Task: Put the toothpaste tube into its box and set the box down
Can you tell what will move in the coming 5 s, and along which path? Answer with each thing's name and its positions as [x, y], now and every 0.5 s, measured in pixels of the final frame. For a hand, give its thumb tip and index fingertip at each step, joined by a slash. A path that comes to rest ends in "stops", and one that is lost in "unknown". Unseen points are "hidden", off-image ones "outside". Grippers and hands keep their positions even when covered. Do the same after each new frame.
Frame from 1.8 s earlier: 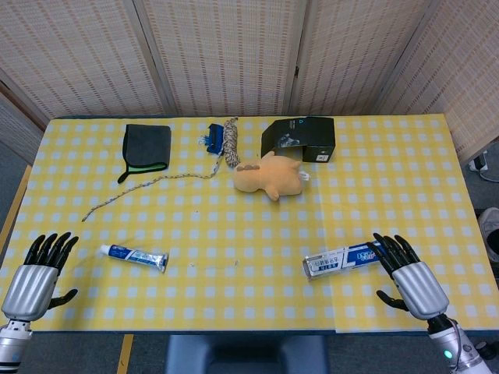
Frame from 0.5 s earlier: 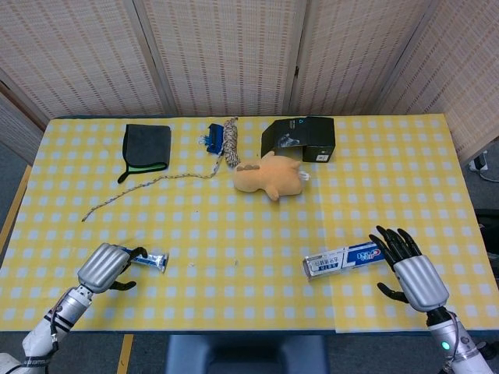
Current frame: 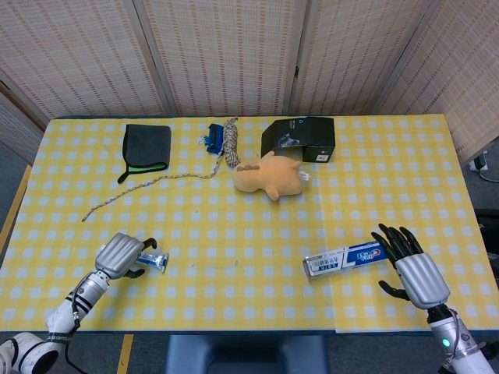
toothpaste tube: [136, 256] [136, 256] [135, 257] [134, 258] [141, 259] [152, 261] [157, 261] [155, 261] [154, 262] [152, 259] [150, 253]
blue and silver toothpaste box: [345, 259] [345, 259] [345, 259] [345, 259] [345, 259] [345, 259] [345, 259] [345, 259] [345, 260] [343, 260] [332, 252]
right robot hand: [380, 282]/[371, 233] [380, 280]/[372, 231] [379, 280]/[371, 232] [379, 281]/[370, 232] [374, 281]/[365, 232] [364, 277]/[351, 233] [353, 273]/[338, 238] [346, 273]/[334, 244] [341, 273]/[333, 250] [339, 271]/[334, 249] [329, 262]/[327, 240]

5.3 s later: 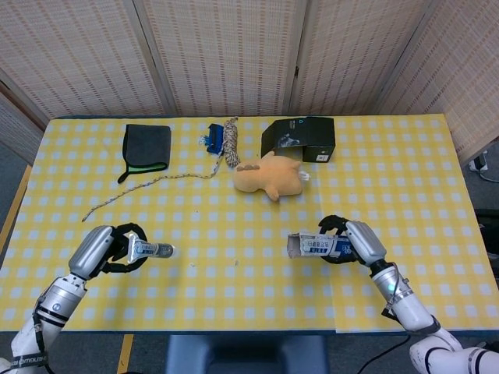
toothpaste tube: [150, 249] [163, 239] [172, 232] [183, 223] [195, 224] [205, 227] [208, 227] [209, 229] [211, 231] hidden hidden
blue and silver toothpaste box: [324, 246] [287, 252] [274, 247] [260, 245] [252, 247] [246, 248] [242, 247] [240, 246] [239, 248] [250, 247] [270, 243]
left robot hand: [146, 258]/[146, 241] [157, 248]/[157, 229] [168, 238]/[168, 220] [180, 231]/[179, 210] [192, 232]/[190, 211] [201, 235]/[200, 214] [204, 236]/[202, 214] [205, 236]/[203, 215] [210, 245]/[206, 203] [201, 247]/[196, 178] [171, 232]/[169, 172]
right robot hand: [321, 256]/[320, 233] [284, 263]/[283, 239] [271, 257]/[271, 234] [257, 255]/[258, 231] [249, 256]/[249, 232] [243, 256]/[243, 232] [241, 255]/[241, 230] [240, 254]/[241, 229] [238, 257]/[238, 232] [246, 257]/[246, 232] [266, 254]/[264, 229]

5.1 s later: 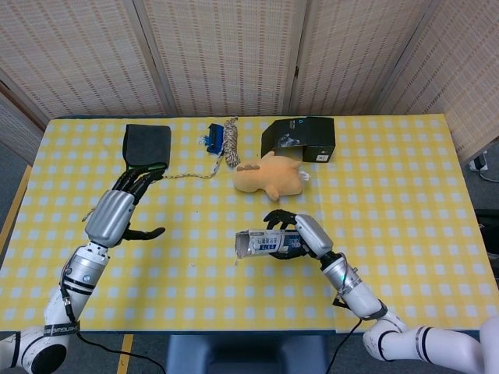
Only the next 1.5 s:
blue and silver toothpaste box: [274, 242] [301, 244] stops
left robot hand: [165, 229]/[164, 171] [157, 234]/[161, 179] [149, 241]/[157, 185] [95, 256]/[94, 203]
right robot hand: [270, 253]/[267, 228] [296, 254]/[294, 232] [293, 258]/[285, 212] [345, 252]/[336, 206]

